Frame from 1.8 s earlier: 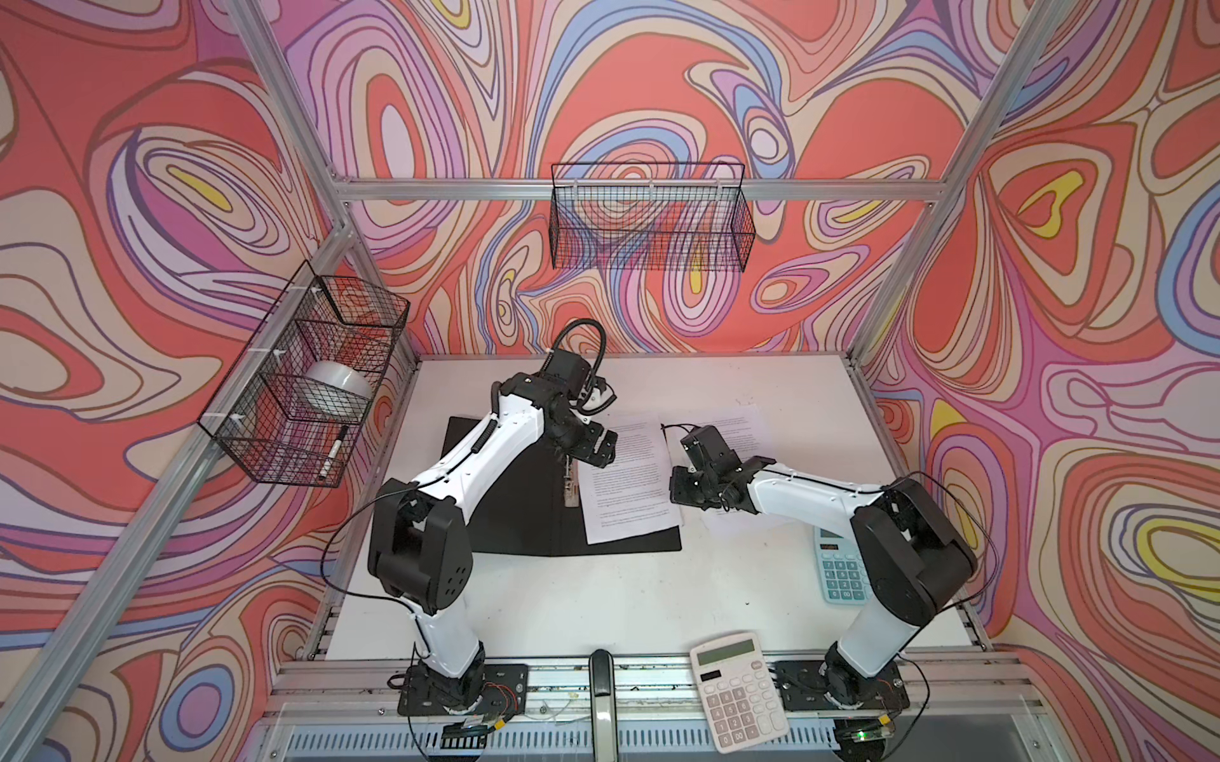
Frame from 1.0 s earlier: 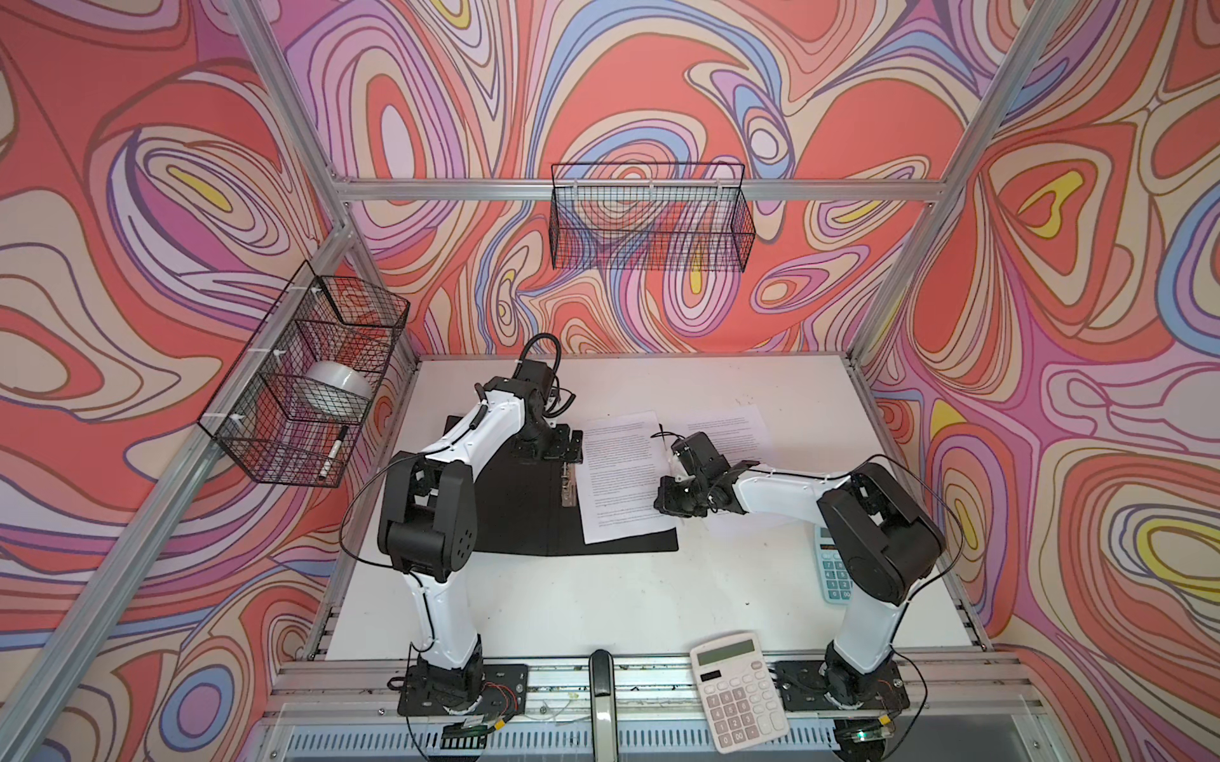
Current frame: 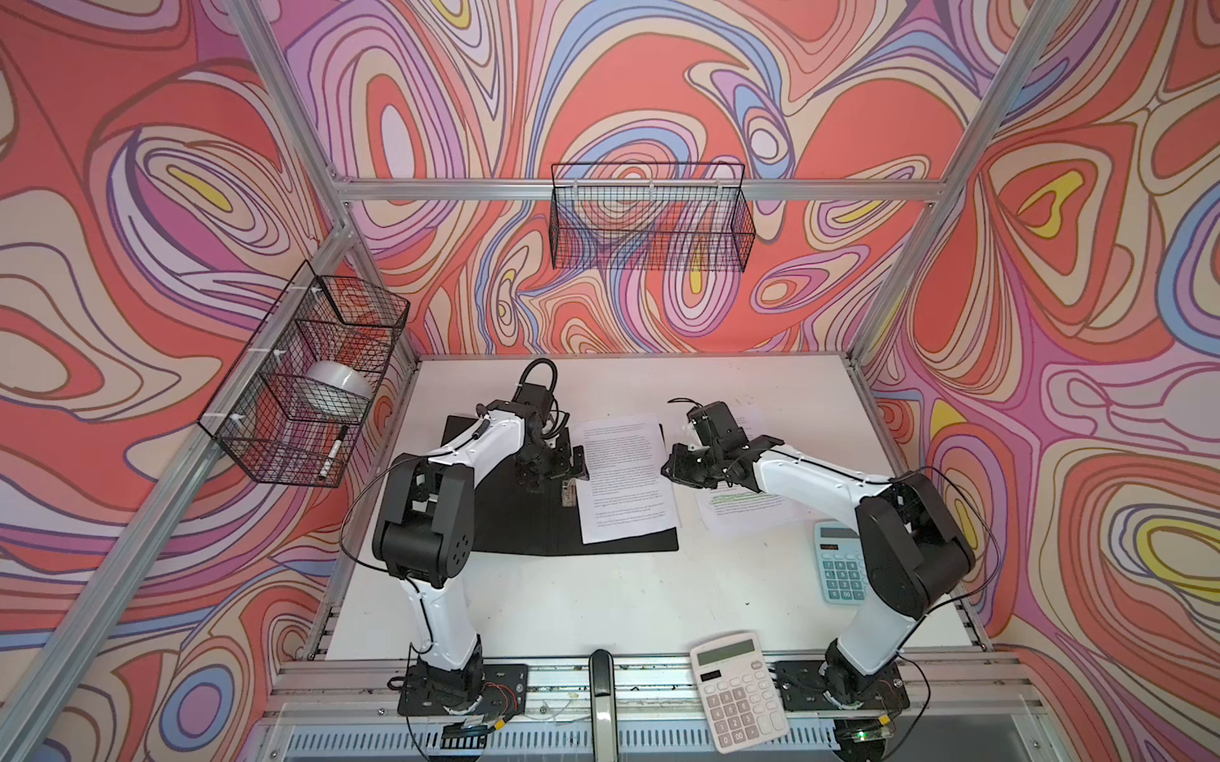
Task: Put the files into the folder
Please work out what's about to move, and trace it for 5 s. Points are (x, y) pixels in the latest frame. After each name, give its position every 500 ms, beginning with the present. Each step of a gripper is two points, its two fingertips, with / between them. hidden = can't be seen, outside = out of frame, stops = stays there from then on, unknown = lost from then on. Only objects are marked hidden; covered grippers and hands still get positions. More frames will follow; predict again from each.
robot's left gripper: (544, 490)/(587, 478) (544, 490)/(587, 478) (545, 492)/(587, 480) (546, 493)/(588, 480) (544, 485)/(586, 475) (545, 451)/(588, 447) (557, 457)/(600, 455) stops
robot's right gripper: (662, 471)/(668, 473) (670, 490)/(674, 492) (668, 497)/(670, 497) (667, 501)/(668, 501) (665, 482)/(676, 485) (772, 457)/(794, 468) (774, 499)/(797, 508) (788, 502)/(791, 503) (783, 461)/(784, 462) (782, 480)/(793, 484) (769, 495)/(786, 501)

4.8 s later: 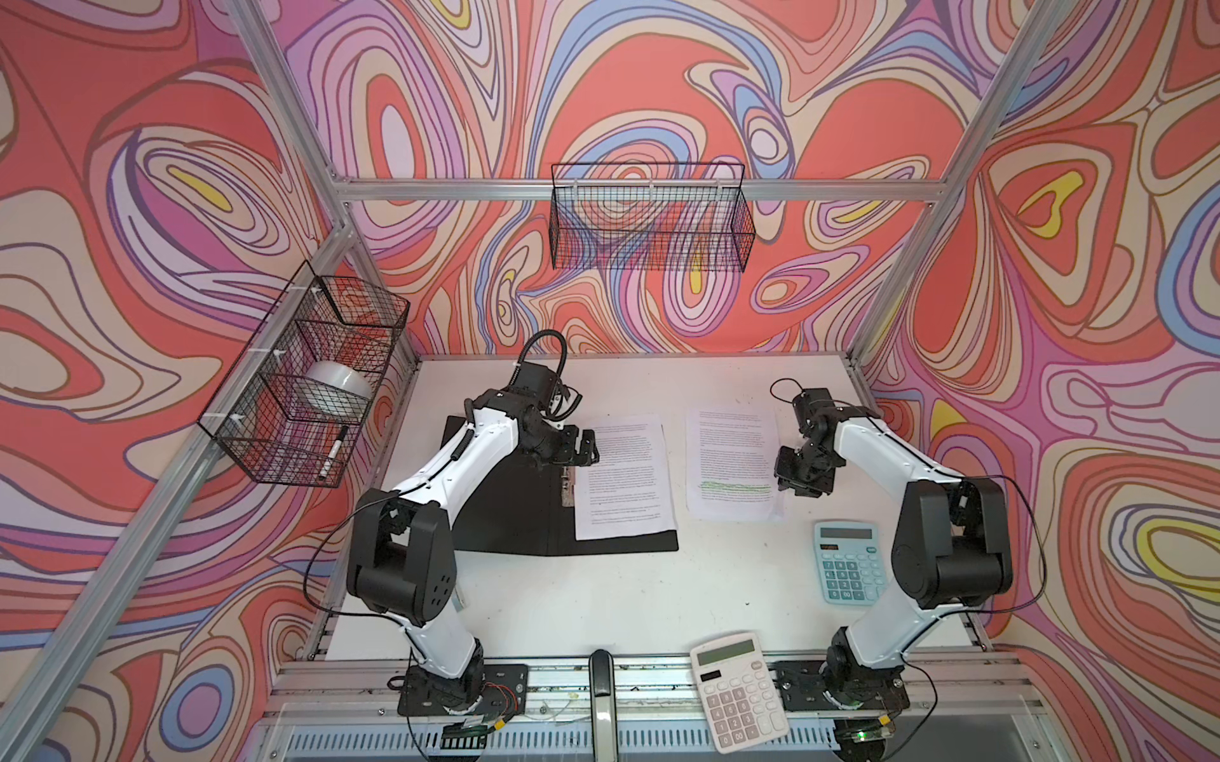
robot's left gripper: (553, 460)/(597, 459) (553, 460)/(596, 459) (553, 459)/(596, 459) (552, 459)/(596, 459) (552, 460)/(596, 460) (552, 459)/(595, 459) (552, 459)/(595, 459) (560, 456)/(604, 458) (558, 460)/(602, 462) (558, 461)/(601, 463) (604, 436)/(646, 445)

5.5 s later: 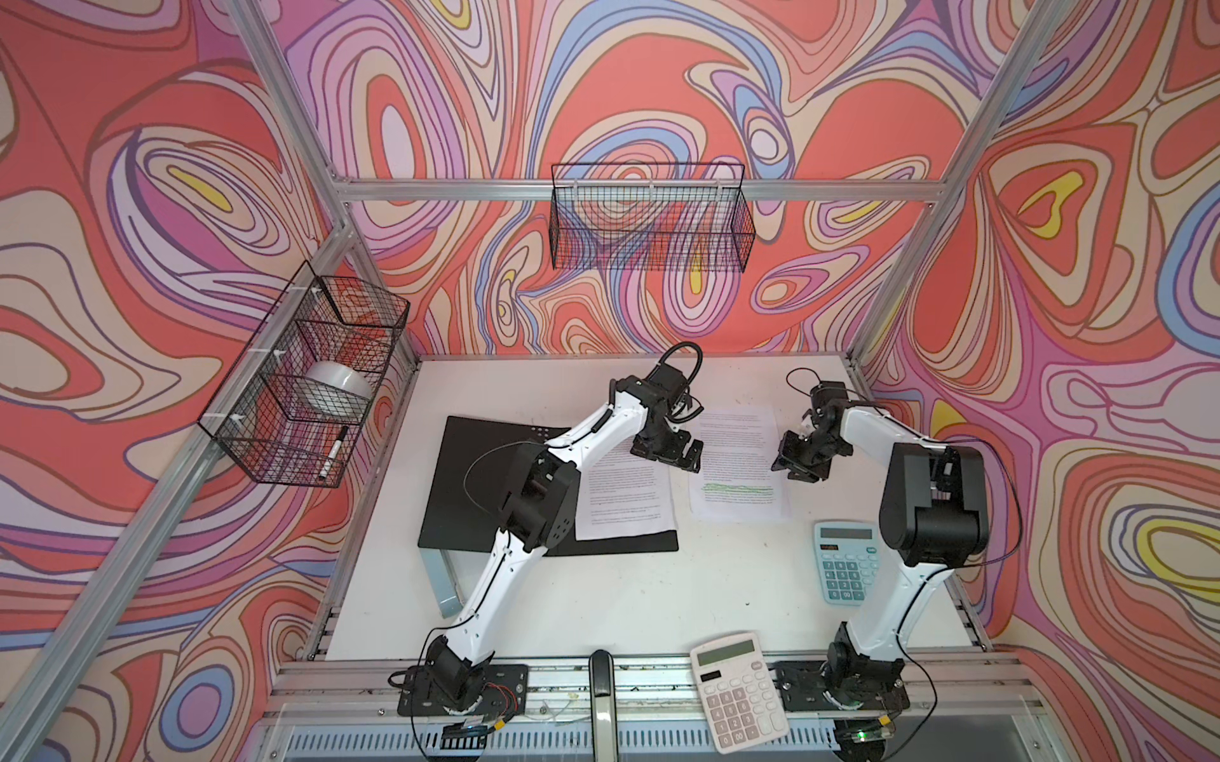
paper sheet with green highlighting: (736, 463) (730, 459) (726, 459) (726, 459) (726, 459) (726, 459) (726, 459) (727, 459) (734, 455) (732, 429) (694, 391)
robot's left gripper: (658, 458)/(697, 469) (661, 465)/(701, 472) (665, 467)/(705, 473) (673, 472)/(712, 480) (677, 476)/(717, 484) (678, 476)/(718, 485) (679, 477)/(719, 486) (681, 478)/(721, 486) (687, 480)/(726, 489) (656, 403)/(698, 416) (506, 332)/(557, 332)
robot's right gripper: (773, 468)/(788, 476) (761, 466)/(775, 474) (756, 463)/(768, 471) (766, 462)/(780, 470) (757, 463)/(770, 471) (767, 470)/(782, 478) (764, 484)/(778, 493) (758, 483)/(772, 492) (764, 488)/(765, 488) (766, 445)/(767, 445) (684, 404)/(685, 405)

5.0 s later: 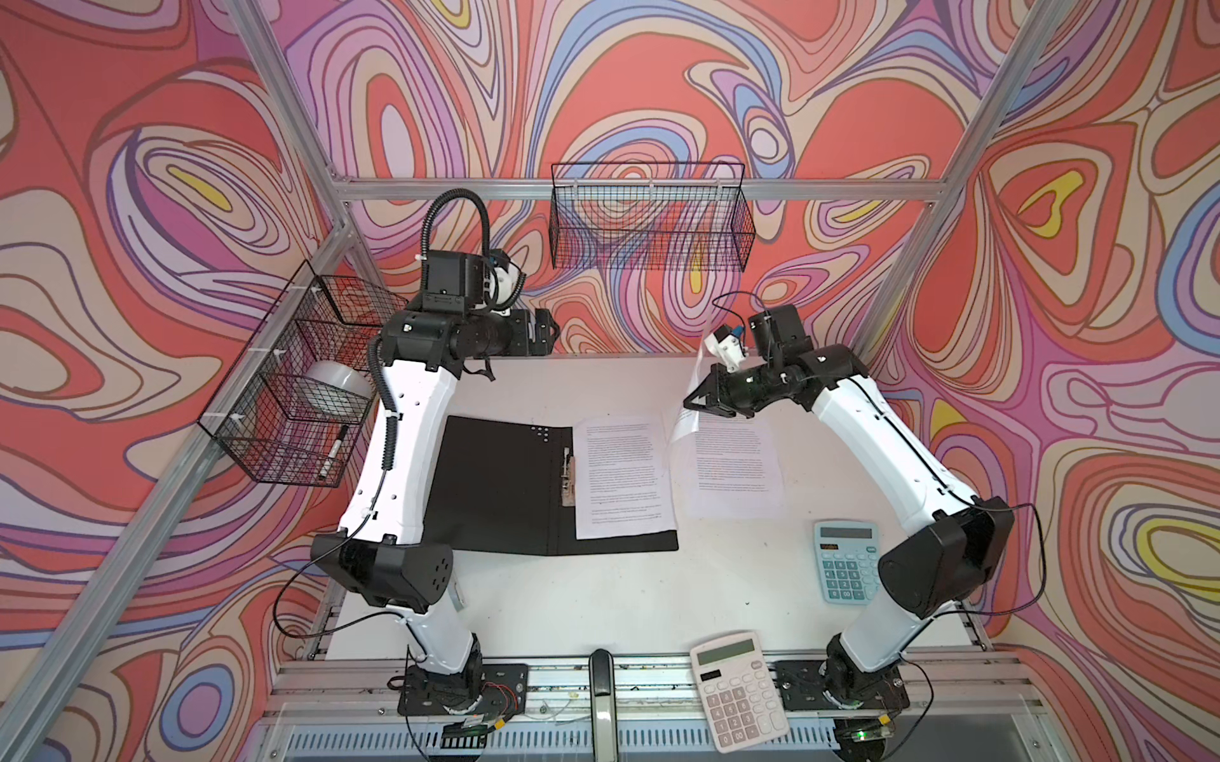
paper sheet with green highlighting: (694, 391) (629, 431) (626, 467) (628, 474) (631, 474) (635, 474) (633, 472) (631, 471) (629, 471) (629, 471) (616, 480)
robot's left gripper: (506, 332)/(557, 332) (489, 362)/(538, 357) (495, 368)/(543, 362) (500, 373)/(546, 366) (502, 380)/(548, 373) (508, 389)/(552, 382) (510, 396)/(554, 389) stops
robot's right gripper: (684, 404)/(685, 405) (654, 448)/(655, 449) (650, 477)/(658, 481) (652, 484)/(675, 491) (670, 480)/(693, 486) (673, 464)/(692, 472) (666, 457)/(681, 463) (668, 452)/(674, 454) (670, 454)/(672, 455) (666, 453)/(667, 453) (658, 462)/(662, 463)

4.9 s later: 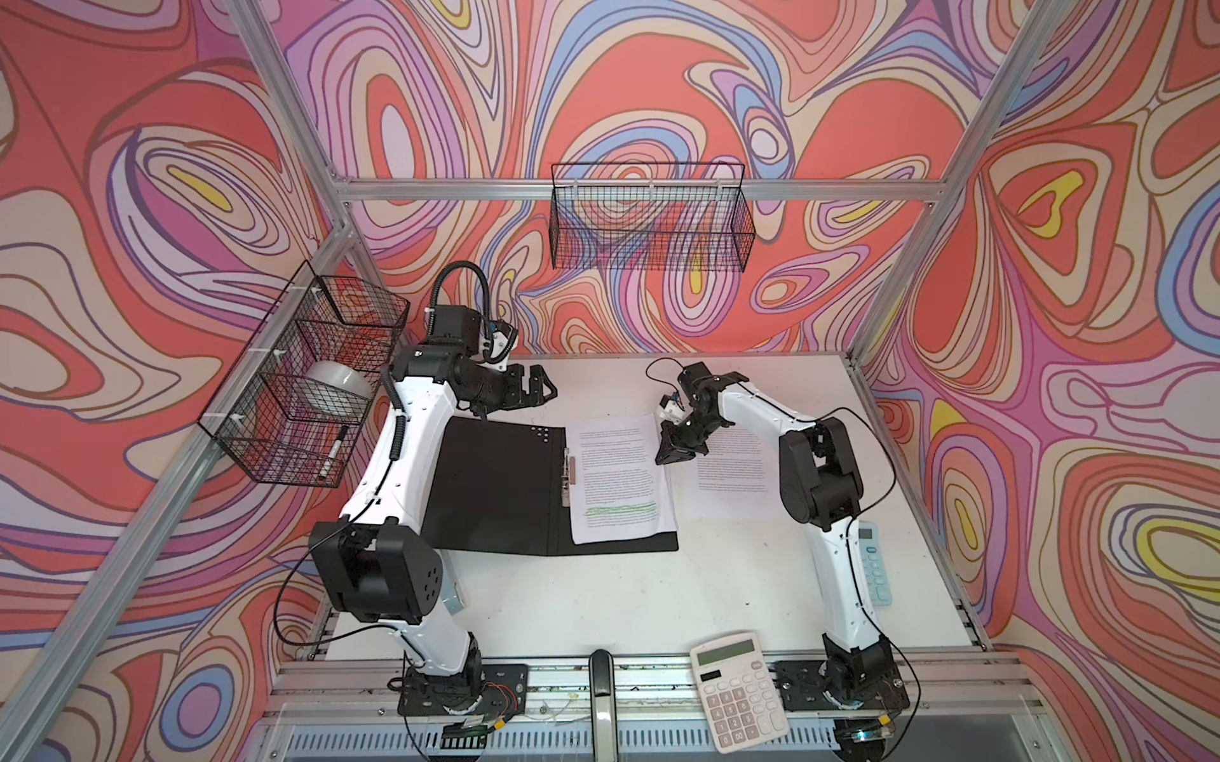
printed paper sheet: (732, 465) (732, 465) (732, 465) (732, 465) (731, 465) (726, 466) (726, 467) (728, 471) (726, 469) (749, 443) (713, 438)
robot's left gripper: (511, 402)/(554, 393) (511, 400)/(554, 392) (577, 402)/(619, 409) (664, 451)/(702, 465) (668, 461)/(706, 471) (676, 468)/(714, 476) (677, 469)/(715, 475) (677, 468)/(715, 475) (680, 470)/(718, 476) (671, 390)/(713, 407) (503, 358)/(551, 355)
robot's right gripper: (657, 462)/(660, 462) (664, 460)/(681, 463) (746, 444)/(768, 452) (769, 456)/(790, 467) (766, 463)/(786, 474) (756, 465)/(772, 477) (754, 462)/(768, 475) (755, 478)/(767, 489) (764, 480)/(764, 480) (773, 440)/(774, 441) (695, 385)/(695, 385)

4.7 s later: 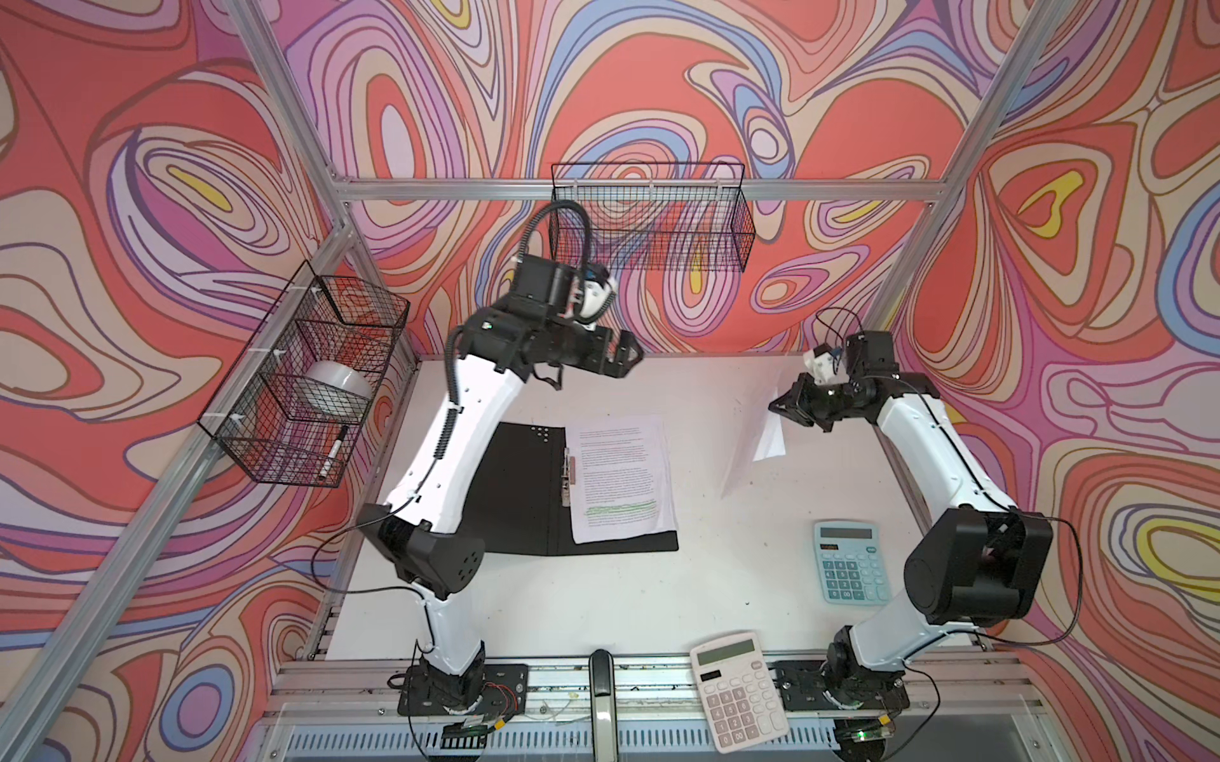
printed paper sheet: (759, 432) (683, 442) (622, 454) (620, 471) stops
robot's left gripper: (595, 345)/(642, 357) (485, 381)/(534, 376) (493, 385)/(541, 380) (500, 394)/(545, 388) (508, 399)/(551, 392) (512, 406)/(554, 398) (532, 427)/(574, 422) (533, 425)/(575, 421) (532, 425)/(574, 421) (522, 435)/(565, 434) (530, 461)/(571, 459)
robot's right gripper: (768, 407)/(769, 407) (656, 392)/(657, 392) (646, 439)/(646, 439) (664, 469)/(664, 469) (659, 474)/(660, 474) (664, 484)/(675, 489) (662, 481)/(663, 482) (660, 507)/(661, 507) (660, 508)/(661, 509) (643, 451)/(649, 453) (628, 423)/(634, 424)

